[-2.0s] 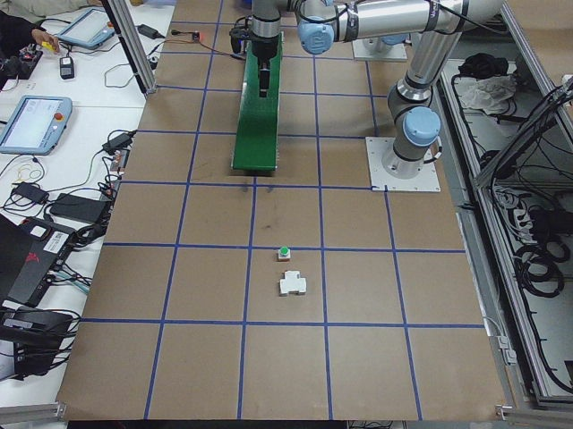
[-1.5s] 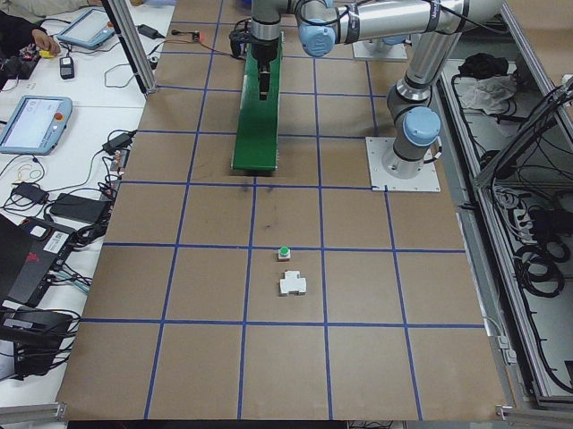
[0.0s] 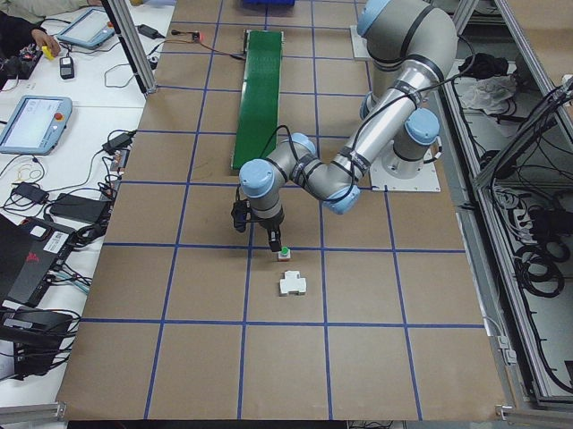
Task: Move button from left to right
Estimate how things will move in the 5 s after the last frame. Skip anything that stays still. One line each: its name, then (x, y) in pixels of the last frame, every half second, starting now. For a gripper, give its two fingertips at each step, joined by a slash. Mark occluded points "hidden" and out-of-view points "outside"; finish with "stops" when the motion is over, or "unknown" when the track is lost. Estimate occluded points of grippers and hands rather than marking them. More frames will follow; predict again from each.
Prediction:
green push button: (284, 254) (284, 254) (284, 254) (284, 254) (284, 254) (284, 254) (284, 252) (284, 249) (285, 246) (273, 214) (259, 175)
robot gripper: (276, 251)/(276, 241) (276, 259)/(276, 249) (281, 264)/(281, 254) (284, 266)/(283, 256) (285, 265)/(284, 256) (286, 265)/(285, 256) (286, 263)/(286, 254) (286, 259)/(286, 251) (286, 255)/(286, 248) (275, 222)/(275, 216) (260, 182)/(260, 176)

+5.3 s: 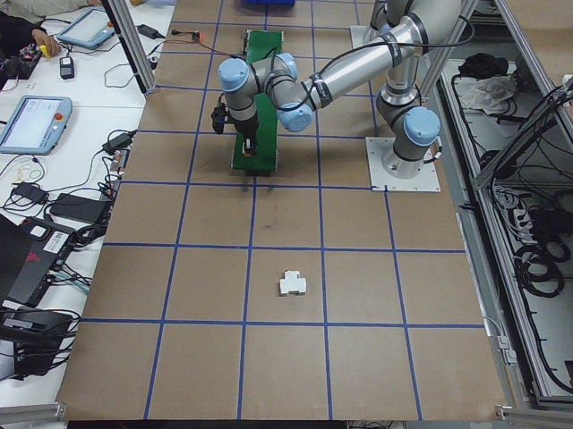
green push button: (249, 148) (252, 148) (254, 145) (255, 138) (256, 131) (258, 118) (259, 106) hidden hidden hidden hidden
robot gripper: (251, 155)/(251, 149) (254, 155)/(254, 149) (260, 147)/(259, 139) (266, 129)/(266, 122) (273, 112)/(272, 104) (269, 102)/(268, 93) stops

